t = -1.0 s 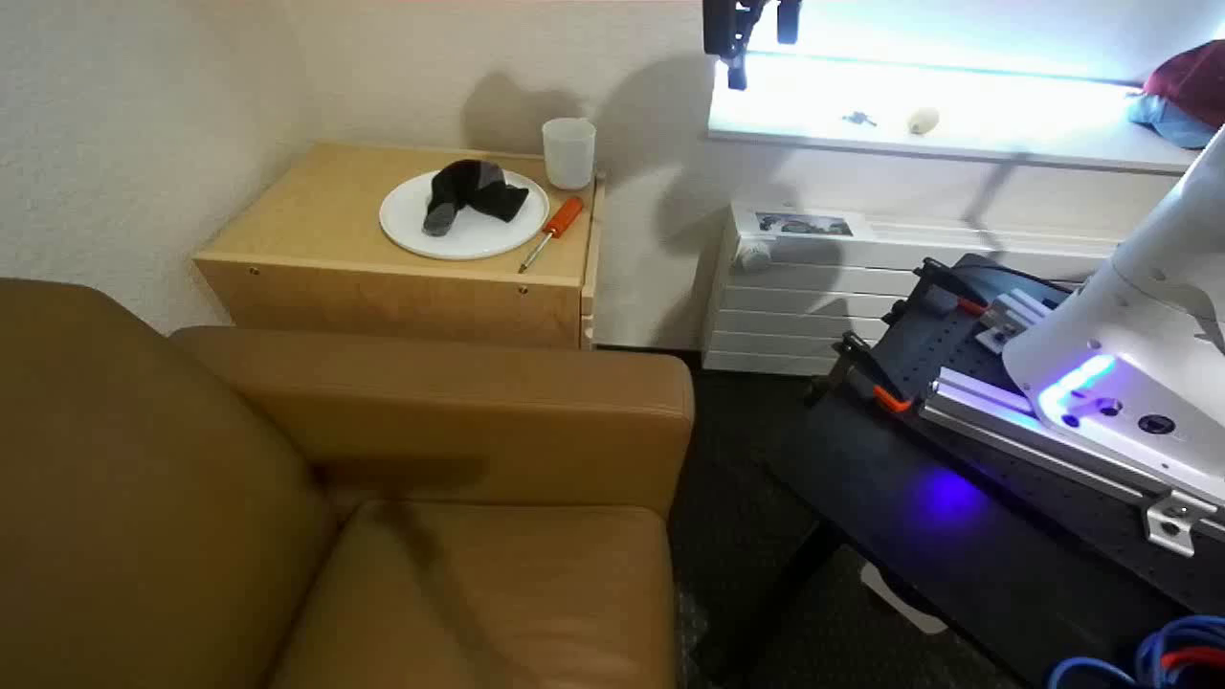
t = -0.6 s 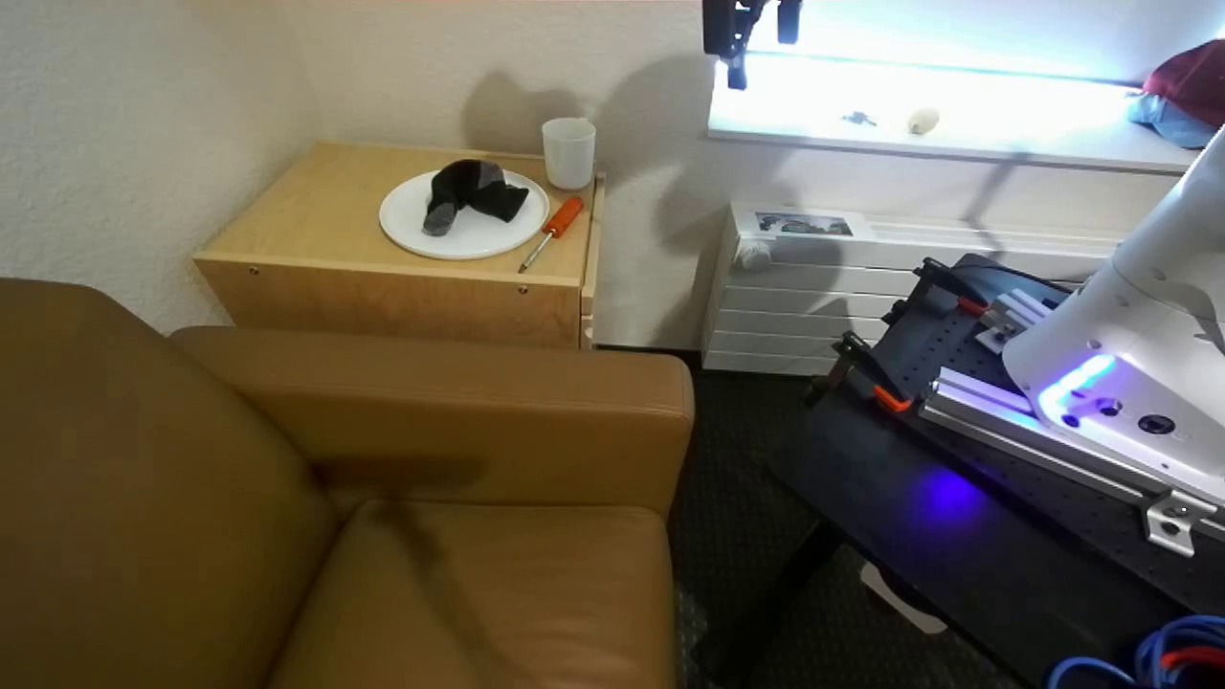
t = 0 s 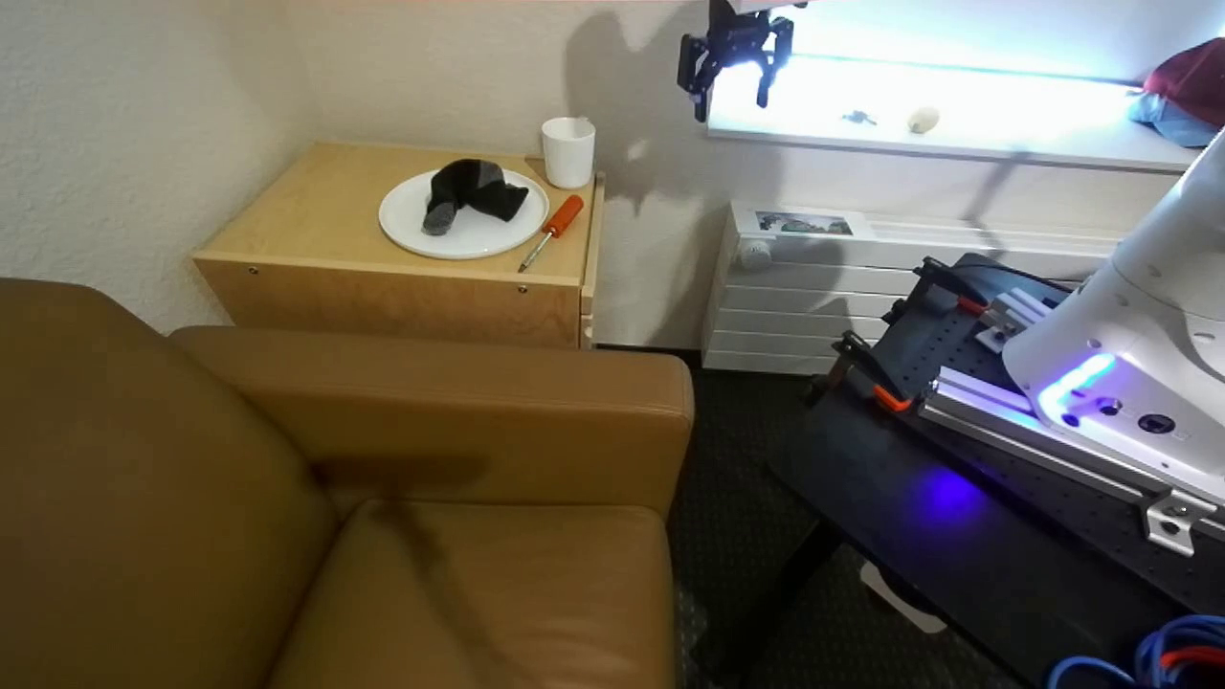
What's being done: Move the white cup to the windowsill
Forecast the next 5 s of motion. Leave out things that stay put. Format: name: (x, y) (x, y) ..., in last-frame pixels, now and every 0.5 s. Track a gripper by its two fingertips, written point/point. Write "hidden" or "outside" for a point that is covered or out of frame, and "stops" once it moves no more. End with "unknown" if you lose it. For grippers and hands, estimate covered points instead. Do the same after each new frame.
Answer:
white plastic cup: (569, 153) (569, 153) (569, 153) (569, 153) (569, 153) (569, 153) (569, 153) (572, 157) (578, 155) (596, 125) (695, 96)
gripper: (756, 106)/(701, 119) (753, 115)/(698, 125) (648, 114)/(590, 101) (630, 118)/(577, 98) (612, 137)/(570, 108) (613, 155)/(573, 128) (618, 169)/(579, 146) (603, 169)/(585, 158) (597, 165)/(595, 164) (616, 135)/(613, 134) (716, 95)/(713, 95)

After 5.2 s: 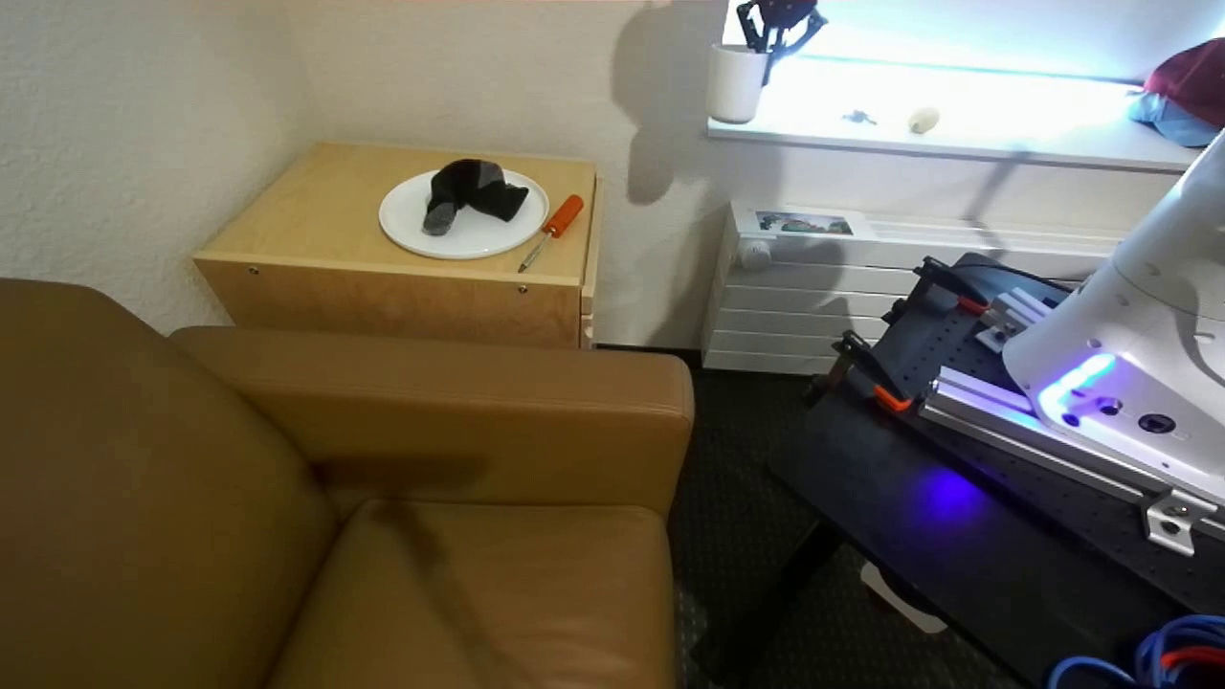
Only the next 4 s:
white plastic cup: (737, 84) (846, 86) (879, 83) (847, 78) (826, 74) (814, 89) (807, 100) stops
gripper: (763, 86)/(761, 85) (889, 92)/(887, 91) (908, 89)/(906, 88) (854, 83)/(853, 81) (830, 74)/(829, 73) (814, 106)/(814, 105) (809, 101)/(809, 100) (812, 104)/(811, 95) (825, 65)/(822, 44)

